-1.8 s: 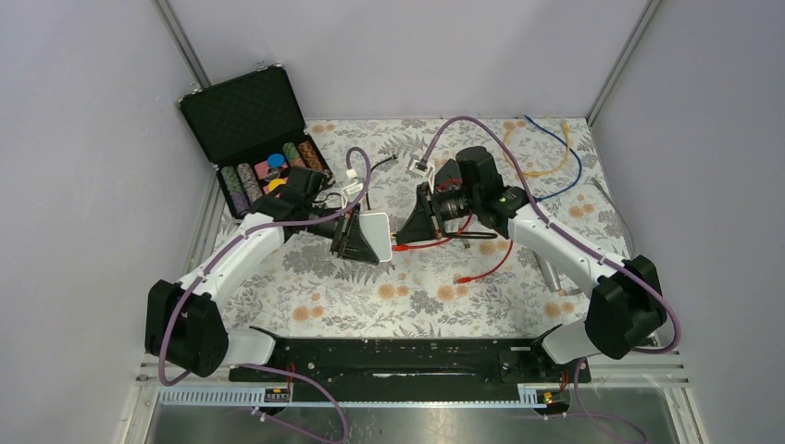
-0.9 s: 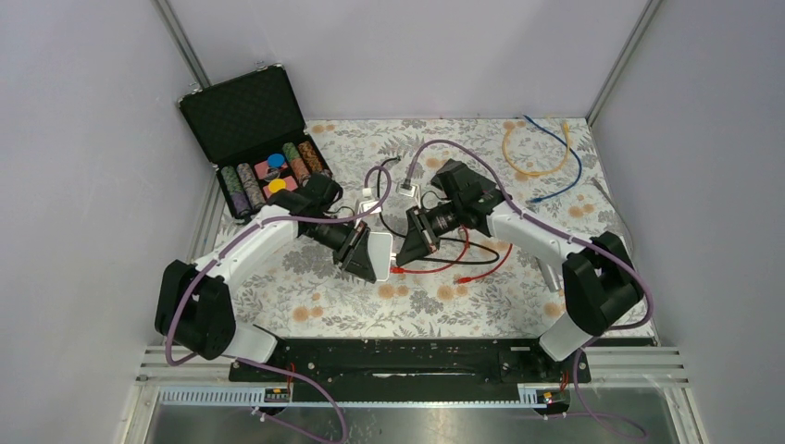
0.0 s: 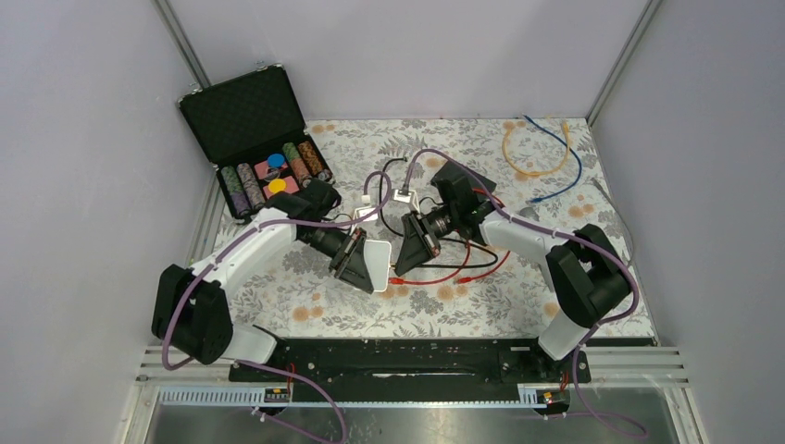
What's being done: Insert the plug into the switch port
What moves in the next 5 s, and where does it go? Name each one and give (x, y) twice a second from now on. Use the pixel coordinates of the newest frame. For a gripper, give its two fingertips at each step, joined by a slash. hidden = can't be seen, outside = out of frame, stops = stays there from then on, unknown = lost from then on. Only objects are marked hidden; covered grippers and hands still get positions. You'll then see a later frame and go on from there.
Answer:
white network switch: (375, 265) (375, 277) (376, 284) (378, 285) (380, 283) (381, 280) (376, 273) (375, 246) (374, 245) (376, 242) (374, 230)
short red cable: (444, 264) (436, 274) (440, 279) (444, 281) (445, 284) (445, 285) (445, 273) (445, 243) stops
robot's left gripper: (376, 287)/(376, 290) (367, 298)/(368, 302) (374, 305)/(376, 308) (379, 308)/(379, 310) (380, 307)/(381, 308) (387, 305)/(386, 305) (382, 293)/(381, 295) (382, 265)/(382, 270) (381, 263)/(381, 268) (381, 259)/(381, 264) (380, 245)/(380, 250)
robot's right gripper: (393, 272)/(393, 272) (387, 289)/(387, 289) (389, 291)/(389, 291) (396, 294)/(395, 294) (395, 294)/(395, 294) (398, 290)/(398, 290) (391, 280)/(390, 279) (387, 250)/(388, 244) (404, 246)/(406, 240) (410, 244)/(410, 244) (412, 236)/(412, 236)

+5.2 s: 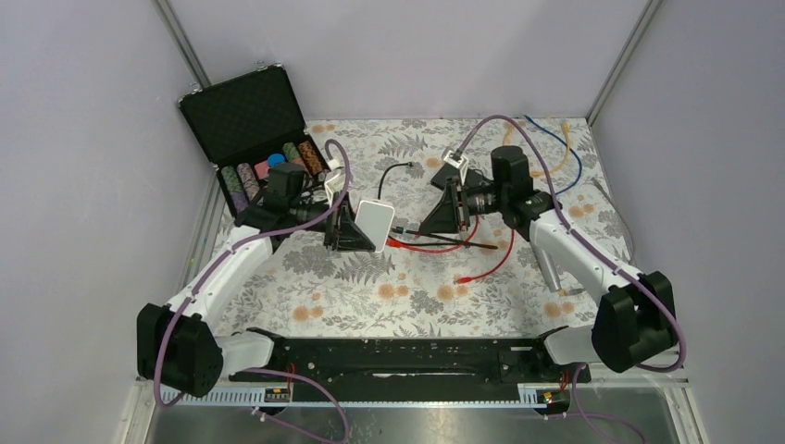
white network switch: (373, 224) (358, 224) (342, 227) (337, 233) (344, 237) (346, 238) (346, 238) (347, 239) (349, 240) (346, 240) (339, 240)
black cable: (423, 228) (406, 214) (376, 188) (360, 175) stops
short red cable: (448, 237) (415, 220) (387, 213) (375, 217) (383, 223) (385, 224) (385, 224) (387, 226) (388, 228) (384, 227) (373, 225)
red cable with plugs: (493, 234) (493, 234) (493, 234) (493, 234) (493, 234) (493, 234) (493, 234) (493, 234) (493, 234) (484, 237) (466, 242)
robot's left gripper: (376, 242)/(376, 246) (360, 241)/(364, 244) (317, 234)/(325, 234) (339, 251)/(346, 252) (347, 255)/(353, 256) (347, 255)/(353, 257) (347, 255)/(353, 256) (348, 256)/(354, 257) (349, 257)/(355, 259) (350, 258)/(356, 260) (343, 258)/(349, 259)
robot's right gripper: (419, 230)/(420, 227) (449, 197)/(462, 195) (504, 215)/(522, 219) (508, 185)/(521, 185) (465, 223)/(479, 223) (462, 231)/(475, 232) (502, 157)/(519, 159) (462, 191)/(475, 182) (449, 194)/(454, 178) (445, 201)/(448, 185) (445, 188)/(446, 186)

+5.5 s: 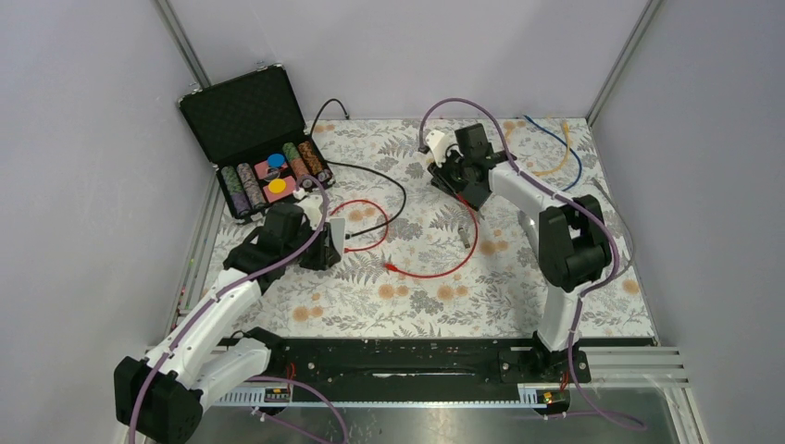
white network switch: (331, 239) (318, 231) (314, 232) (315, 233) (336, 238) (354, 247) (365, 258) (374, 258) (378, 259) stops
black cable: (359, 170) (352, 164) (351, 163) (351, 164) (365, 177) (378, 189) (387, 198) stops
short red cable: (363, 223) (348, 216) (344, 216) (345, 216) (378, 228) (407, 245) (425, 263) (435, 268) (439, 270) stops
red cable with plugs: (448, 248) (449, 248) (449, 248) (449, 248) (452, 243) (449, 235) stops
robot's left gripper: (331, 255)/(338, 256) (323, 250)/(329, 249) (319, 250)/(325, 249) (321, 251)/(327, 250) (338, 258)/(344, 258) (364, 265)/(367, 266) (369, 281)/(372, 281) (378, 278)/(379, 279) (382, 280)/(383, 280) (383, 283)/(385, 283) (382, 287)/(384, 287)
robot's right gripper: (442, 187)/(447, 180) (424, 223)/(434, 213) (388, 269)/(396, 257) (392, 267)/(394, 263) (407, 251)/(407, 251) (409, 242)/(409, 242) (408, 246)/(408, 246) (408, 255)/(408, 255) stops

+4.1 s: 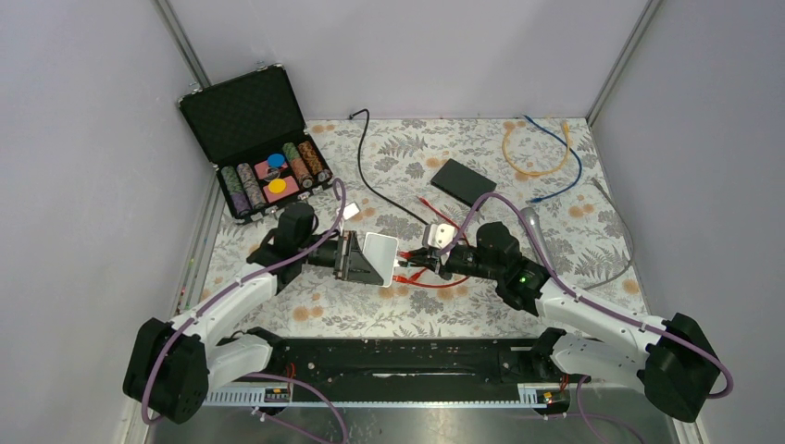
white network switch: (379, 259) (380, 262) (380, 265) (380, 267) (380, 268) (382, 273) (384, 278) (385, 277) stops
black cable: (390, 201) (390, 202) (390, 202) (391, 203) (391, 203) (394, 206) (399, 209) stops
robot's left gripper: (383, 281)/(384, 281) (383, 285)/(384, 285) (383, 286)/(384, 287) (384, 287)/(385, 287) (383, 289)/(385, 289) (384, 294)/(386, 294) (384, 299)/(385, 299) (383, 305)/(385, 305) (387, 300)/(388, 301) stops
robot's right gripper: (408, 255)/(408, 255) (410, 256)/(410, 256) (408, 260)/(408, 260) (409, 259)/(409, 259) (409, 259)/(409, 259) (409, 263)/(409, 263) (411, 268)/(411, 268) (410, 274)/(410, 274) (415, 275)/(415, 275) (423, 272)/(423, 272) (419, 266)/(419, 266)

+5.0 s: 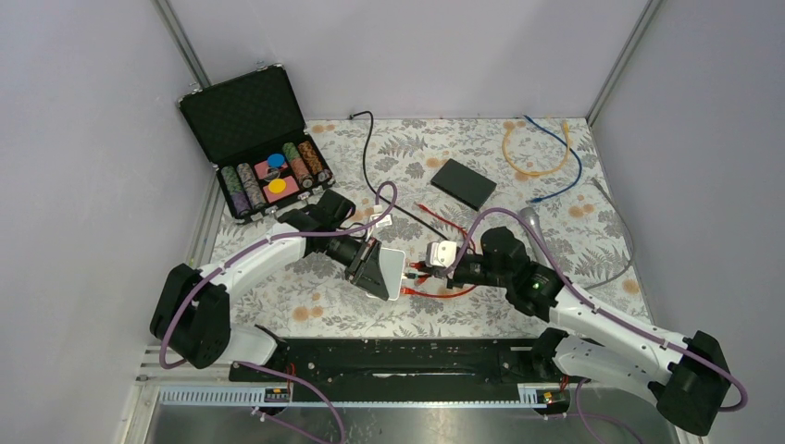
white network switch: (389, 274) (388, 274) (388, 274) (388, 274) (389, 278) (392, 284) (394, 289) (395, 284) (397, 289) (396, 290) (386, 277)
short red cable: (449, 277) (449, 277) (449, 277) (449, 277) (449, 281) (450, 289) (450, 296) (451, 293) (450, 296) (448, 296) (443, 278)
robot's left gripper: (388, 295)/(389, 296) (388, 295)/(389, 296) (388, 295)/(389, 296) (388, 296)/(390, 298) (390, 299)/(391, 300) (388, 303)/(390, 304) (389, 310)/(392, 310) (391, 308)/(393, 308) (393, 312)/(396, 312) (393, 315)/(397, 315) (387, 303)/(390, 302)
robot's right gripper: (419, 265)/(419, 265) (416, 263)/(416, 263) (416, 262)/(416, 262) (416, 263)/(416, 263) (417, 265)/(417, 265) (412, 270)/(412, 270) (412, 279)/(412, 279) (414, 279)/(414, 279) (414, 283)/(414, 283) (412, 286)/(412, 286) (404, 274)/(406, 269)

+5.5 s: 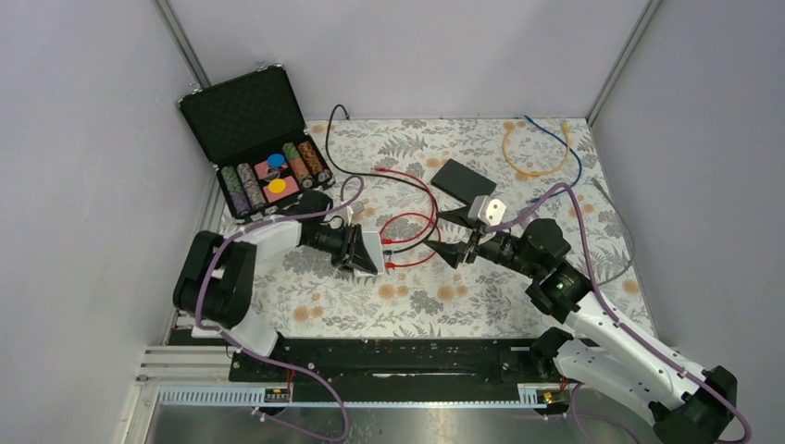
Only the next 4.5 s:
white network switch: (370, 249) (359, 256) (352, 261) (352, 261) (352, 261) (352, 261) (344, 269) (340, 274) stops
short red cable: (411, 239) (405, 238) (401, 237) (401, 237) (401, 237) (401, 237) (394, 242) (390, 245) stops
red cable with plugs: (413, 204) (408, 204) (405, 205) (405, 205) (405, 205) (405, 205) (401, 211) stops
flat black box: (464, 183) (464, 183) (464, 183) (464, 183) (464, 183) (463, 183) (457, 190) (456, 206) (457, 215) (457, 215)
robot's left gripper: (373, 272)/(377, 271) (340, 274)/(362, 269) (299, 244)/(332, 238) (306, 247)/(339, 246) (308, 249)/(340, 248) (307, 249)/(340, 249) (309, 248)/(342, 249) (311, 249)/(344, 250) (312, 246)/(345, 249) (317, 249)/(351, 256)
robot's right gripper: (424, 238)/(436, 213) (447, 229)/(466, 217) (470, 202)/(498, 200) (458, 147)/(481, 149) (452, 144)/(470, 152) (440, 152)/(455, 160) (431, 159)/(444, 164) (426, 199)/(436, 200) (507, 188)/(524, 195) (574, 262)/(582, 277)

